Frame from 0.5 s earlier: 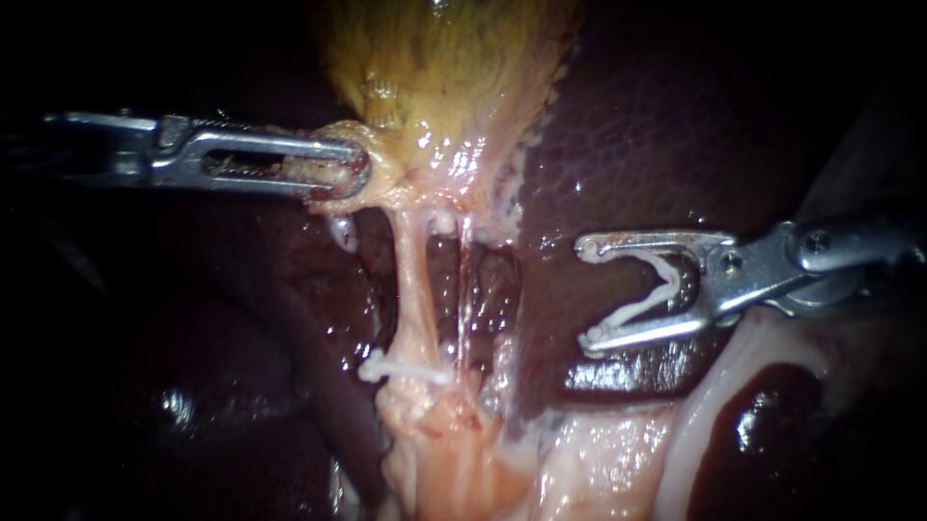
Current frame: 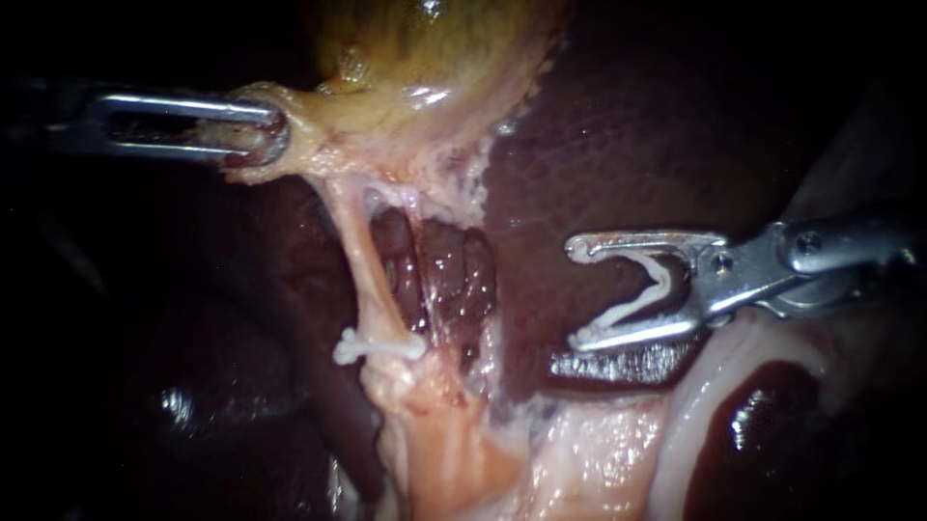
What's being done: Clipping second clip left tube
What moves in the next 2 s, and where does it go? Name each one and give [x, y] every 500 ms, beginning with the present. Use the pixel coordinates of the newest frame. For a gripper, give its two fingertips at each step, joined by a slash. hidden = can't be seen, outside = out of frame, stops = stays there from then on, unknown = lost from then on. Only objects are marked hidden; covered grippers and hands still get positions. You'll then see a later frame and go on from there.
white surgical clip: [627, 291] [490, 330] [444, 348] [398, 367] [371, 378]
pale pink duct: [368, 269] [371, 272] [365, 277] [359, 282] [355, 285]
white surgical clip: [378, 347] [382, 350] [375, 360] [368, 370] [364, 376]
left gripper: [287, 122]/[280, 148] [295, 133]/[287, 156] [295, 136]/[287, 160] stops
right gripper: [568, 247]/[571, 343] [433, 288]/[427, 389] [385, 307]/[382, 408] [337, 327]/[337, 426] [309, 339]/[310, 437]

